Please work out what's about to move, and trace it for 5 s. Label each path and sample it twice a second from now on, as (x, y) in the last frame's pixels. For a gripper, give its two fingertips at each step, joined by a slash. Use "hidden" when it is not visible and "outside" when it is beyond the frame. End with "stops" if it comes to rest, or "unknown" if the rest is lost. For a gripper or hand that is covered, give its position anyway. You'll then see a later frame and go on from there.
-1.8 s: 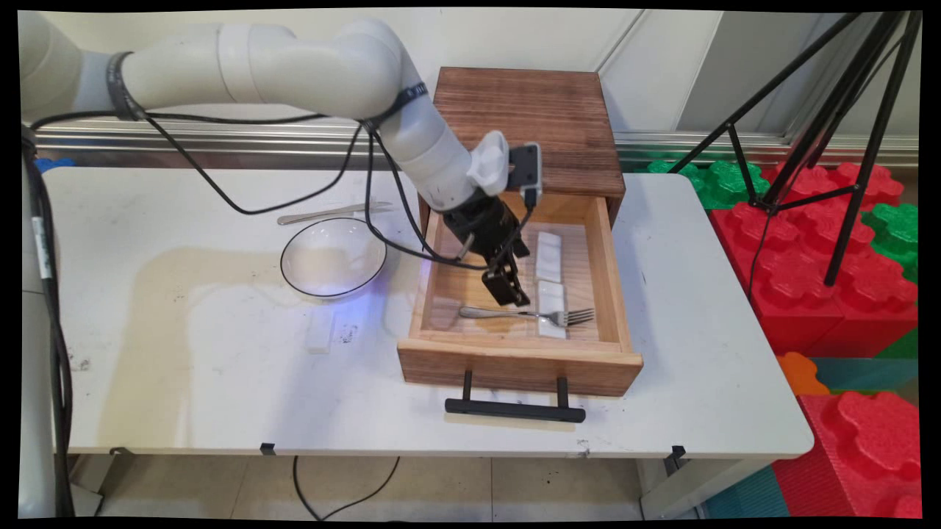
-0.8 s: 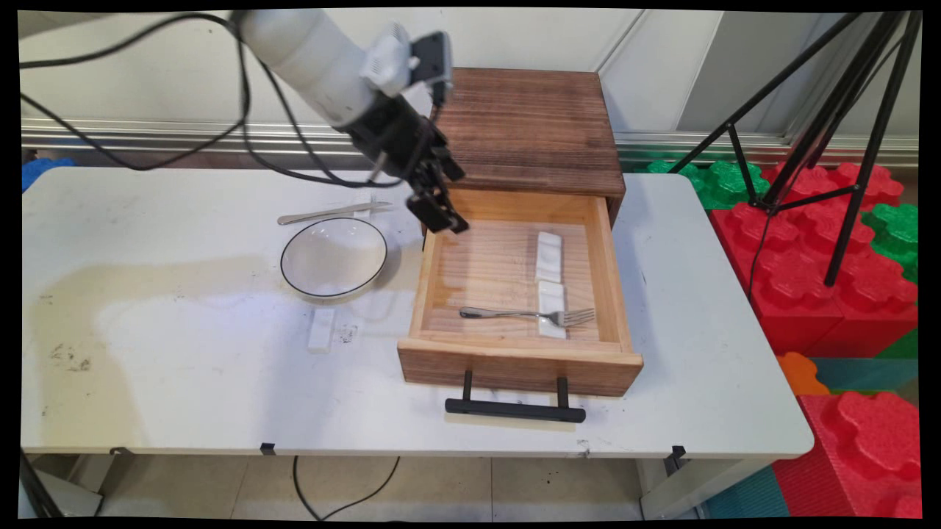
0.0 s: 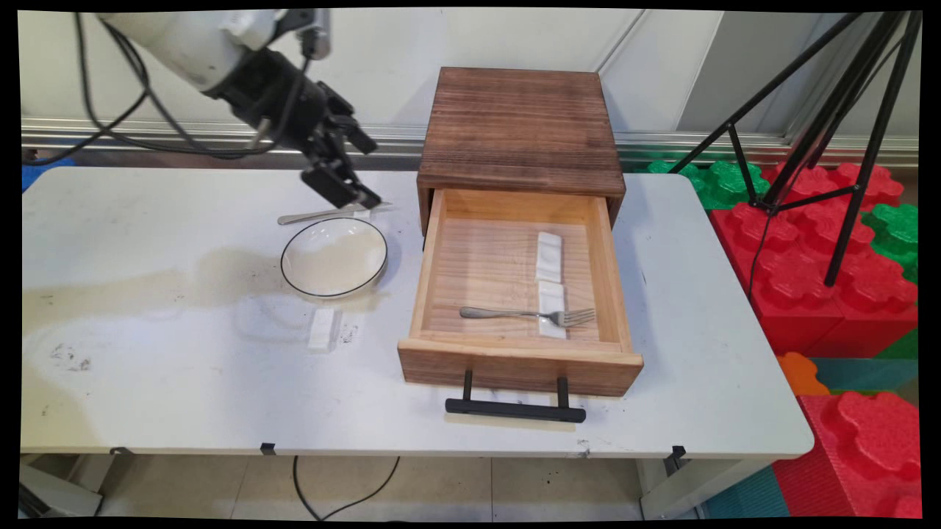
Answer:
black robot gripper: (375, 203)/(372, 148) (334, 199)/(331, 143) (299, 191)/(296, 136) (279, 177)/(278, 121) (275, 160)/(275, 108) (271, 142)/(272, 95) (275, 141)/(278, 97) (290, 163)/(295, 124) (306, 185)/(313, 150) (317, 195)/(325, 163) (328, 206)/(337, 176)

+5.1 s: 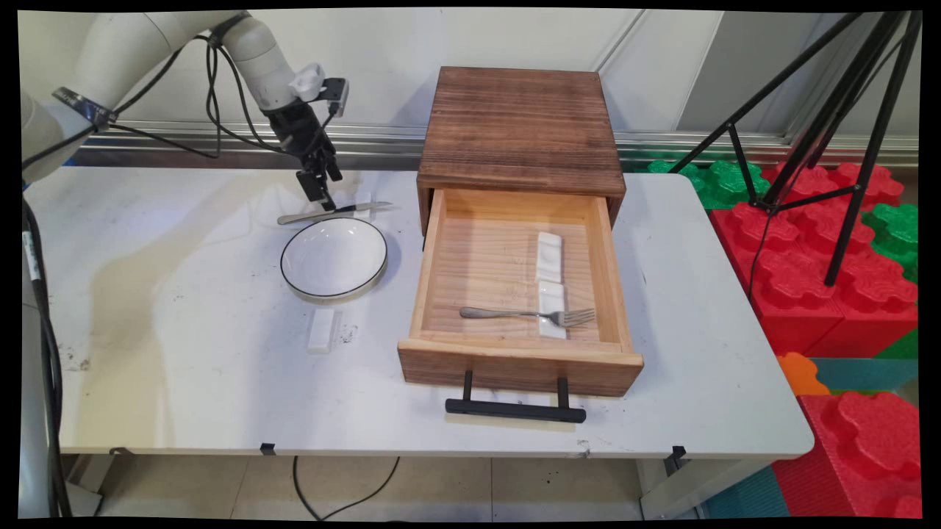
silver table knife: (335, 212) (335, 212) (334, 205) (334, 200) (330, 185) (326, 158) (330, 132) (355, 121) (394, 128) (436, 140) (478, 152)
black robot gripper: (329, 207)/(338, 178) (335, 216)/(343, 186) (339, 212)/(343, 199) (339, 206)/(342, 197) (336, 192)/(339, 182) (332, 164)/(335, 155) (337, 139)/(340, 129) (362, 130)/(363, 118) (398, 138)/(400, 125) (440, 150)/(441, 137) (482, 163)/(483, 149)

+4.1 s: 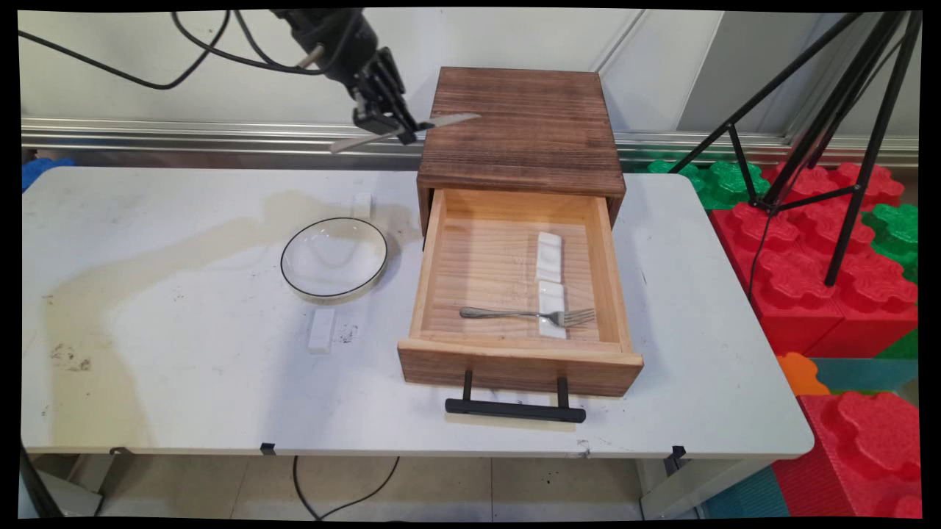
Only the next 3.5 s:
silver table knife: (404, 131) (447, 143) (490, 156) (504, 177) (507, 199) (507, 221) (515, 232) (519, 240)
black robot gripper: (409, 141)/(410, 128) (451, 153)/(452, 140) (493, 166)/(494, 153) (506, 189)/(507, 176) (511, 211)/(512, 197) (515, 231)/(515, 218) (522, 242)/(522, 229) (525, 248)/(525, 237)

